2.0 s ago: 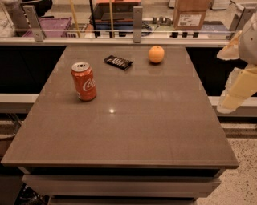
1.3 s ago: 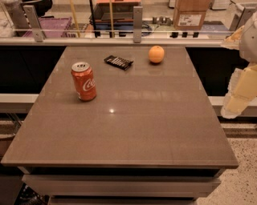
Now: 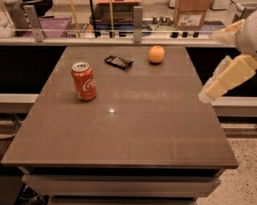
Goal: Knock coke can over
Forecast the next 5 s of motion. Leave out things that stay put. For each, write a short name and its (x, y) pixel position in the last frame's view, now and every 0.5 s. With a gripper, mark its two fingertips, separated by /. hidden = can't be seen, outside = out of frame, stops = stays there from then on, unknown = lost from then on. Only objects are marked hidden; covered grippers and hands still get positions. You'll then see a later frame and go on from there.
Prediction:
robot gripper with yellow fingers: (202, 99)/(210, 36) (189, 94)/(203, 34) (177, 90)/(196, 32) (157, 87)/(185, 37) (142, 85)/(174, 39) (130, 82)/(163, 39) (122, 80)/(155, 38) (115, 78)/(144, 37) (105, 78)/(132, 39) (95, 79)/(120, 42) (86, 81)/(111, 45)

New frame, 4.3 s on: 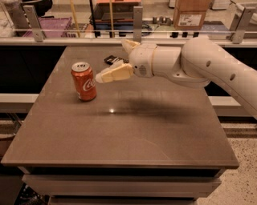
robot gripper with yellow fingers: (98, 78)/(123, 41) (89, 80)/(114, 44) (82, 82)/(107, 47) (76, 84)/(103, 49) (72, 86)/(100, 52) (70, 89)/(98, 55) (70, 85)/(91, 59) (70, 79)/(84, 63) (70, 79)/(83, 63) stops

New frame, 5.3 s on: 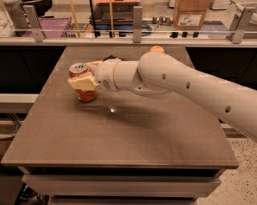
red Coca-Cola can: (83, 82) (86, 79) (90, 74) (95, 69) (98, 66) (100, 71) (102, 75) (109, 79) (115, 81) (113, 84) (104, 86)
robot gripper with yellow fingers: (69, 81)/(82, 65) (71, 78)/(83, 63) (75, 73)/(86, 59) (79, 68)/(90, 54) (83, 66)/(92, 53) (83, 71)/(93, 57) (86, 76)/(95, 61) (92, 80)/(100, 65) (99, 83)/(106, 68) (97, 87)/(103, 72) (88, 92)/(94, 76)

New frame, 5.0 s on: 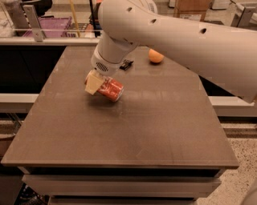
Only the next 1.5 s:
red Coca-Cola can: (104, 86) (99, 89) (94, 91) (90, 93)
robot gripper with yellow fingers: (88, 92)/(94, 76) (82, 95)/(89, 80) (76, 98)/(84, 83) (73, 100)/(80, 85)

